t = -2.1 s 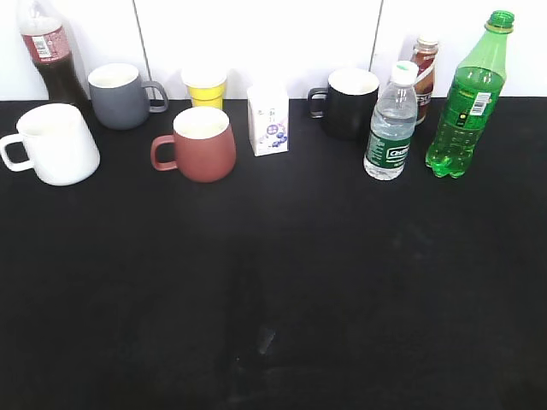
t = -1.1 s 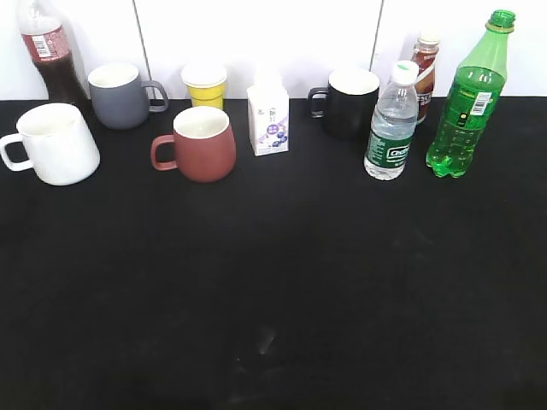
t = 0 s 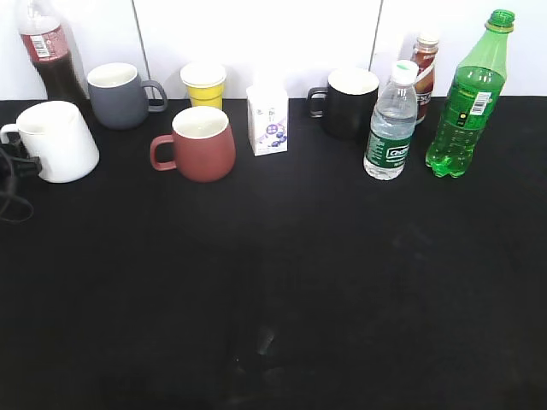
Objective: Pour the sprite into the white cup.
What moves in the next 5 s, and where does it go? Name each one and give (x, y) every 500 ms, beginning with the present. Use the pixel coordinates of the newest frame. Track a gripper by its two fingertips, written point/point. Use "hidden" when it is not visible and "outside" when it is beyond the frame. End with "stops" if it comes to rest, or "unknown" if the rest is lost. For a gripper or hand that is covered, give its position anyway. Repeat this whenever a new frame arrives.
white mug: (56, 142) (58, 138) (57, 137) (137, 186) (148, 190) (156, 191) (160, 193) (160, 194) (165, 196) (177, 199) (180, 202)
green Sprite bottle: (469, 101) (469, 101) (469, 101) (469, 101) (470, 100) (471, 100) (462, 80) (445, 43) (394, 36) (275, 87) (276, 94)
robot's left gripper: outside/(21, 146) (4, 131)/(28, 132) (21, 125)/(25, 125) (99, 160)/(102, 161) (129, 164)/(132, 165) (127, 163)/(130, 164) (126, 163)/(130, 164) (126, 163)/(130, 164) (127, 163)/(131, 164) (152, 158)/(156, 160) (155, 158)/(159, 160)
robot's right gripper: outside outside outside outside (530, 120)/outside (458, 138)/(507, 137) (436, 130)/(478, 130) (448, 110)/(478, 105) (304, 66)/(333, 47) (297, 98)/(305, 64) (308, 81)/(309, 47)

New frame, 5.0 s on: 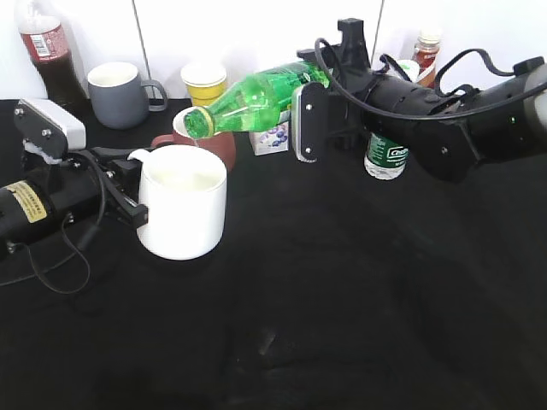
white mug: (180, 202) (180, 204) (180, 206) (163, 186) (146, 166) (114, 150) (72, 136) (66, 134) stops
green Sprite bottle: (276, 94) (275, 90) (273, 85) (288, 57) (302, 28) (310, 14) (313, 9) (372, 32) (441, 59) (486, 80) (476, 84)
robot's left gripper: (155, 158)/(159, 160) (155, 158)/(159, 160) (155, 160)/(159, 163) (153, 160)/(157, 163) (149, 147)/(153, 149) outside (25, 119)/(31, 118) (4, 150)/(29, 147) (80, 102)/(106, 109) (87, 122)/(113, 129) (88, 126)/(114, 134)
robot's right gripper: (308, 82)/(309, 47) (310, 66)/(309, 32) (311, 64)/(310, 30) (311, 62)/(310, 28) (295, 58)/(318, 30) (291, 44)/(320, 26) (295, 32)/(324, 15) (290, 32)/(319, 21) (534, 82)/outside (452, 112)/(478, 111) (443, 127)/(483, 125)

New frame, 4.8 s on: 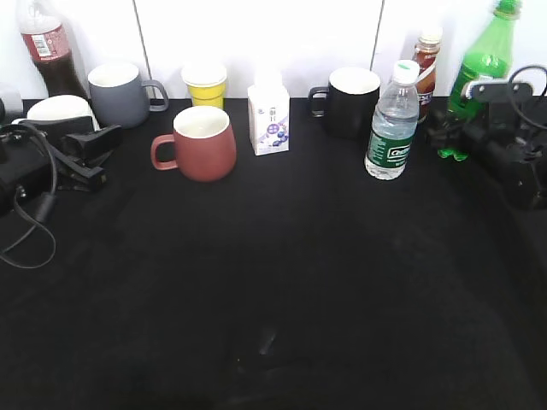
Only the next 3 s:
robot's left gripper: (88, 126)/(114, 134) (88, 124)/(114, 132) (47, 175)/(79, 181) outside outside stops
robot's right gripper: (441, 116)/(477, 114) (463, 133)/(506, 131) (507, 227)/outside outside outside stops

